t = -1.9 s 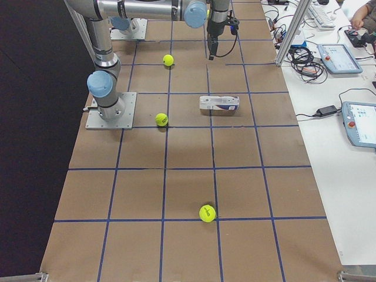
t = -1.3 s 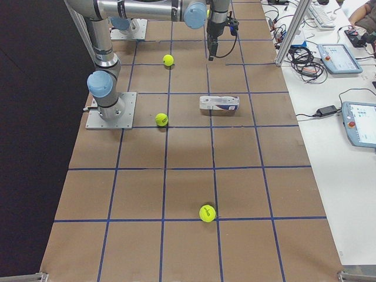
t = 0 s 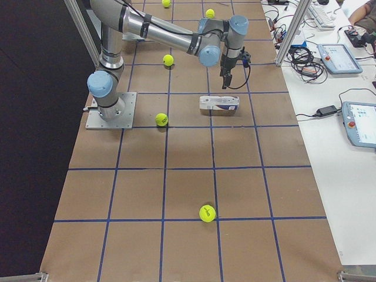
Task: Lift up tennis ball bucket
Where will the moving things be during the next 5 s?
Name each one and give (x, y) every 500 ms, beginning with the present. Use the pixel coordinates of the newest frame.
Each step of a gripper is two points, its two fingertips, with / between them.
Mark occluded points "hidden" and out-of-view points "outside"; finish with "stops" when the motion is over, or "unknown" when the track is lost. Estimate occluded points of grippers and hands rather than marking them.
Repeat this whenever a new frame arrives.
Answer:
clear tennis ball can with white label: (219, 103) (219, 103) (219, 103) (219, 103) (220, 102) (224, 93) (227, 82) (229, 69) (230, 55) (231, 56) (230, 60)
left gripper: (224, 89)/(225, 83) (226, 99)/(226, 93) (227, 105)/(227, 98) (227, 106)/(227, 99) (229, 106)/(229, 99) (234, 97)/(233, 89) (237, 84)/(235, 77) (237, 65)/(232, 60) (237, 46)/(229, 44) (236, 46)/(227, 46) (235, 50)/(225, 50)

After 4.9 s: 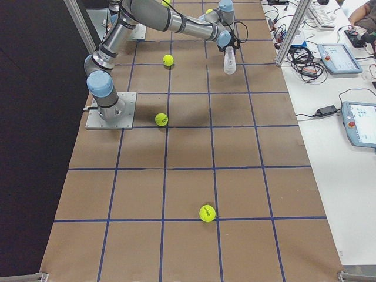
clear tennis ball can with white label: (230, 61) (231, 60) (232, 60) (231, 60) (230, 60) (230, 60) (230, 60) (231, 57) (232, 53) (233, 48) (232, 41)
left gripper: (234, 50)/(225, 50) (236, 50)/(225, 50) (238, 50)/(224, 51) (241, 49)/(226, 48) (244, 48)/(227, 46) (235, 50)/(225, 47) (224, 53)/(222, 49) (220, 54)/(221, 49) stops
right gripper: outside outside outside outside outside outside (233, 42)/(220, 42) (234, 41)/(222, 41) (235, 39)/(225, 39) (235, 36)/(226, 36) (236, 31)/(227, 31)

